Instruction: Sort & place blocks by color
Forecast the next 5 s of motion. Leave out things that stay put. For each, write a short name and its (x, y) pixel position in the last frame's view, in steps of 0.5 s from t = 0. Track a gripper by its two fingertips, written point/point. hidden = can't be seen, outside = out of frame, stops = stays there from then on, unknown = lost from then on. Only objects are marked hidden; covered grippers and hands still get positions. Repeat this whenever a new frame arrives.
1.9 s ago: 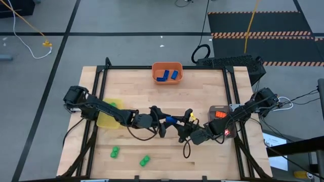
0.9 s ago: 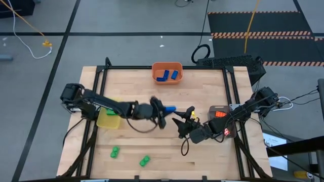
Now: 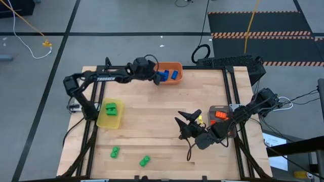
rounded blue block: (162, 75) (168, 77) (174, 78) stops
robot's left gripper: (163, 75)/(165, 76) (163, 65)/(167, 68) (161, 69)/(164, 74) (152, 108)/(153, 114) (145, 134)/(147, 142) (144, 149)/(146, 156) (141, 157)/(144, 163) (141, 157)/(144, 163) (140, 153)/(143, 159) (131, 136)/(133, 141) (115, 116)/(117, 120)
robot's right gripper: (176, 116)/(179, 111) (174, 111)/(177, 106) (179, 106)/(183, 101) (173, 107)/(177, 102) (167, 128)/(167, 122) stops

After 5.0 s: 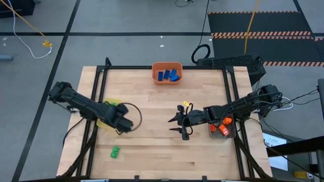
green block: (115, 152) (115, 152) (115, 152) hidden hidden hidden hidden hidden (113, 150) hidden (109, 114)
robot's left gripper: (115, 116)/(117, 120) (107, 117)/(110, 121) (105, 115)/(110, 122) (102, 119)/(109, 128) (114, 133)/(119, 140) (110, 146)/(116, 152) (111, 148)/(119, 154) (112, 149)/(118, 154) (115, 148)/(117, 152) (109, 118)/(111, 122) (111, 108)/(114, 112)

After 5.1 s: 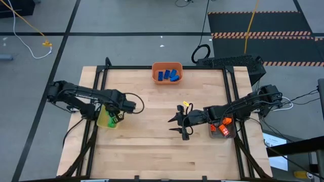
green block: (109, 114) (107, 111) (108, 111) (107, 110) (107, 109) stops
robot's left gripper: (110, 107)/(112, 111) (107, 105)/(109, 109) (104, 104)/(110, 113) (124, 103)/(129, 111) (127, 109)/(129, 114) (121, 108)/(123, 113) (136, 100)/(137, 105) (155, 90)/(157, 94) (156, 87)/(158, 91) (157, 91)/(159, 95) (164, 97)/(165, 102)
robot's right gripper: (169, 128)/(168, 121) (169, 128)/(168, 121) (169, 128)/(168, 121) (169, 128)/(168, 121) (169, 128)/(169, 122) (169, 128)/(169, 121) (166, 120)/(166, 113) (173, 116)/(174, 110) (175, 96)/(176, 94) (177, 97)/(177, 97) (175, 106)/(175, 106)

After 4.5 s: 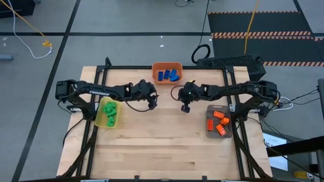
robot's left gripper: (157, 91)/(159, 95) (164, 97)/(165, 102) (153, 97)/(154, 101) (135, 102)/(135, 103) (132, 105)/(132, 105) (132, 111)/(132, 111) (131, 110)/(131, 110) (130, 111)/(130, 111) (127, 111)/(127, 111) stops
robot's right gripper: (177, 97)/(177, 97) (175, 106)/(175, 106) (190, 106)/(190, 106) (198, 107)/(198, 107) (200, 108)/(200, 108) (201, 109)/(201, 109) stops

